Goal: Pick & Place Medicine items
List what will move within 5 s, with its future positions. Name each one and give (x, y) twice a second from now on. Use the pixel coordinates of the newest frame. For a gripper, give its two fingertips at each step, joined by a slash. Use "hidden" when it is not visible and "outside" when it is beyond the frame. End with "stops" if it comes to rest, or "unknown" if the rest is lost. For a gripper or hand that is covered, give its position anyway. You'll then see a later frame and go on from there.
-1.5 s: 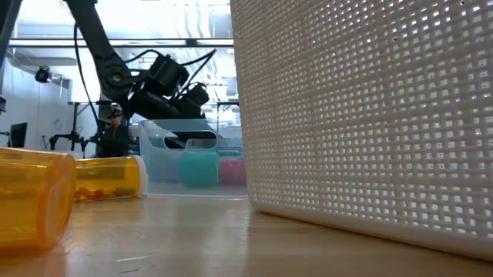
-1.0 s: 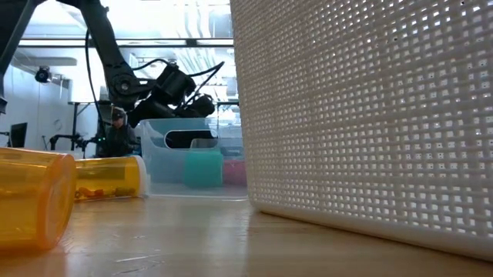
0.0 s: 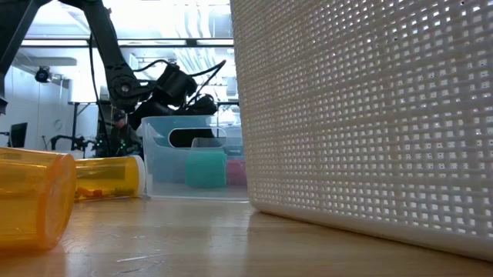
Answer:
clear plastic bin: (202, 158) (202, 158) (202, 158) (202, 158) (202, 158) (202, 158) (202, 158) (200, 157) (196, 157) (192, 156) (190, 156)
amber pill bottle with white cap: (106, 178) (105, 178) (105, 178) (105, 178) (105, 178) (105, 178) (105, 178) (97, 177) (84, 177) (71, 176) (65, 176)
robot's left gripper: (232, 159)/(232, 157) (231, 161)/(231, 159) (227, 159)/(229, 156) (234, 156)/(234, 149) (233, 158)/(231, 150) (237, 160)/(235, 155) (243, 156)/(240, 152) (252, 163)/(250, 158) (246, 169)/(244, 165) stops

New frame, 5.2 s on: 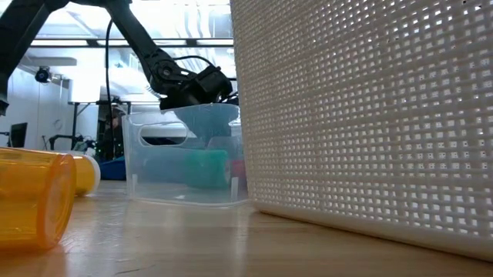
dark bandage roll: (224, 153) (224, 153) (222, 138) (209, 115) (192, 90) (187, 84) (180, 107) (175, 129) (171, 145) (170, 145) (166, 148)
robot's left gripper: (246, 167)/(246, 164) (246, 163)/(246, 160) (235, 140)/(235, 137) (208, 112)/(207, 108) (191, 85)/(187, 83) (190, 79)/(183, 73) (185, 106)/(173, 103) (181, 119)/(166, 118) (184, 133)/(169, 133) (183, 129)/(167, 127) (181, 134)/(164, 133)

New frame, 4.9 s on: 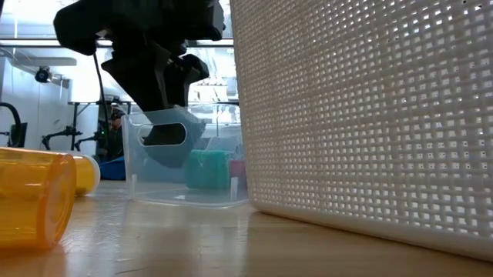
dark bandage roll: (167, 145) (164, 155) (161, 165) (159, 168) stops
robot's left gripper: (182, 129)/(165, 129) (180, 136)/(162, 136) (183, 135)/(162, 136) (191, 126)/(172, 126) (203, 87)/(196, 82) (156, 60)/(160, 49) (111, 80)/(122, 74) (60, 88)/(78, 82) (32, 73)/(51, 60) outside outside

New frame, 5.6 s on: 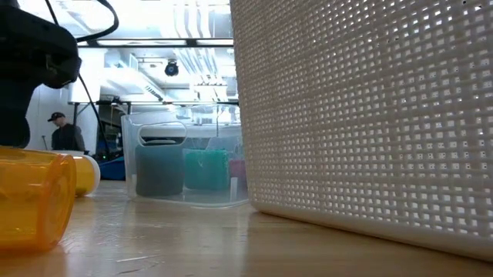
amber pill bottle with white cap: hidden hidden hidden hidden (2, 151) (0, 122) (0, 156) hidden hidden hidden (4, 169)
robot's left gripper: outside/(8, 144) outside outside outside outside outside outside outside outside outside outside/(10, 119)

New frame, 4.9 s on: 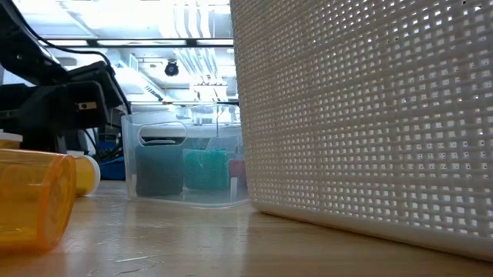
amber pill bottle with white cap: (4, 169) (4, 169) (4, 169) (4, 169) (4, 169) (4, 169) (4, 169) (4, 169) (4, 169) (4, 169) (6, 145)
robot's left gripper: outside/(8, 120) outside/(27, 105) outside/(47, 102) outside/(51, 108) outside/(51, 118) outside/(49, 121) outside/(24, 139) outside/(22, 141) outside/(20, 142) outside/(19, 142) outside/(20, 125)

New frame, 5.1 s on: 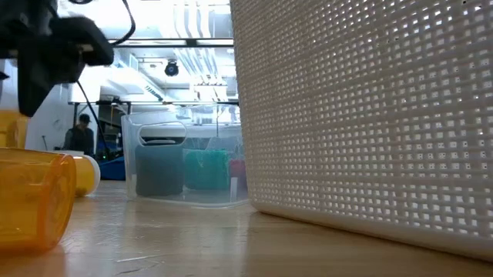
amber pill bottle with white cap: (6, 138) (6, 84) hidden hidden hidden hidden hidden hidden hidden hidden hidden
robot's left gripper: outside/(25, 115) outside/(29, 63) outside outside outside outside outside outside outside outside outside

